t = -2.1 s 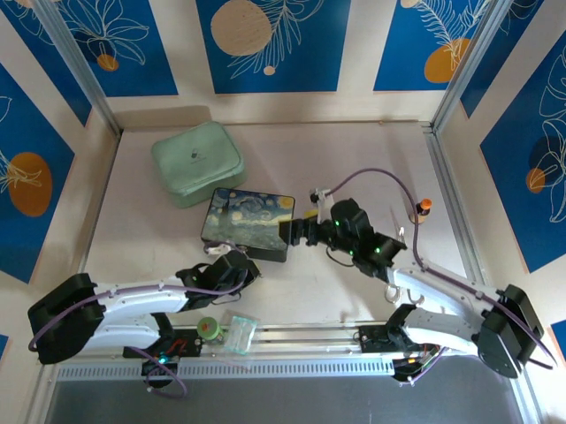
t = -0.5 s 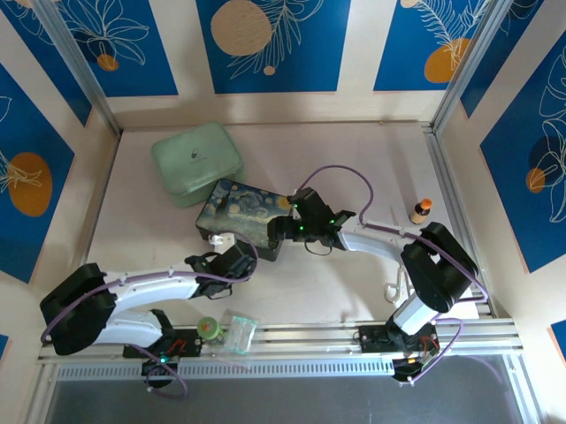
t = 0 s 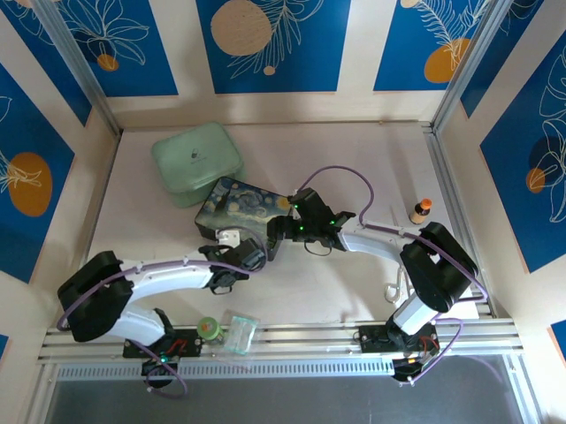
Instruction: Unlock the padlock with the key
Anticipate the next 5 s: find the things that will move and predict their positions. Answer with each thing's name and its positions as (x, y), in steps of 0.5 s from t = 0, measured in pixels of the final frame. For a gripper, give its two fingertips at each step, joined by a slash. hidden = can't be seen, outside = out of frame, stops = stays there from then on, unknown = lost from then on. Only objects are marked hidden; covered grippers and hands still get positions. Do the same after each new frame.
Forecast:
Starry Night tin box: (244, 218) (243, 218) (245, 218) (246, 218) (246, 218) (245, 218) (245, 218) (245, 218) (255, 221) (272, 226) (281, 224)
robot's left gripper: (228, 264)/(232, 263) (229, 266)/(235, 267) (231, 266)/(239, 267) (219, 248)/(252, 247) (198, 238)/(228, 231) (186, 243)/(214, 231) (188, 248)/(215, 235) (187, 248)/(214, 234) (185, 240)/(215, 231) (225, 229)/(254, 241) (245, 228)/(266, 251)
robot's right gripper: (273, 230)/(293, 230) (273, 230)/(294, 230) (273, 229)/(294, 230) (280, 228)/(306, 227) (254, 258)/(281, 247) (234, 268)/(257, 260) (232, 266)/(248, 260) (236, 265)/(246, 261) (258, 271)/(266, 268) (285, 274)/(293, 272) (299, 269)/(307, 268)

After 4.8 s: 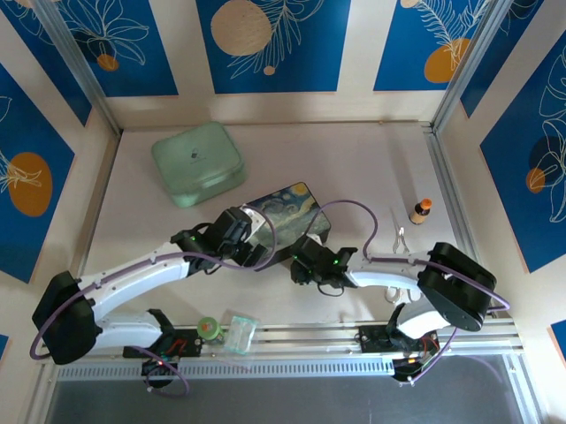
Starry Night tin box: (281, 225) (281, 223) (285, 219) (286, 215) (287, 211) (288, 211) (284, 211) (277, 210) (270, 209) (265, 207) (263, 205)
brass padlock: hidden hidden (294, 262) (297, 259) (300, 256) (307, 250) (312, 249) (316, 251) (319, 253) (332, 254) (333, 254)
small silver key: hidden hidden hidden hidden (299, 262) hidden hidden hidden (321, 261) (333, 264) (336, 266)
robot's left gripper: (236, 229)/(260, 248) (257, 232)/(274, 256) (265, 235)/(276, 254) (272, 234)/(281, 249) (274, 234)/(282, 248) (275, 235)/(282, 249) (272, 231)/(282, 249) (248, 224)/(266, 246) (233, 226)/(257, 245) (210, 228)/(238, 243) (203, 226)/(233, 236)
robot's right gripper: (298, 270)/(307, 270) (299, 267)/(308, 268) (299, 264)/(306, 266) (305, 253)/(311, 256) (305, 250)/(310, 253) (312, 237)/(317, 242) (311, 246)/(317, 250) (311, 248)/(319, 251) (320, 253)/(333, 254) (331, 256)/(346, 256) (332, 257)/(349, 257)

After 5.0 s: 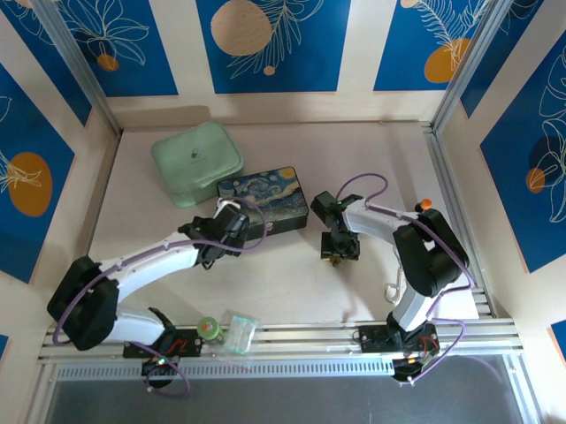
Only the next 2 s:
robot's left gripper: (203, 227)/(233, 237) (187, 214)/(221, 221) (159, 207)/(193, 207) (159, 208)/(190, 207) (163, 202)/(194, 202)
robot's right gripper: (332, 257)/(349, 257) (321, 224)/(352, 225) (351, 198)/(381, 199) (360, 200)/(389, 201) (362, 194)/(391, 195)

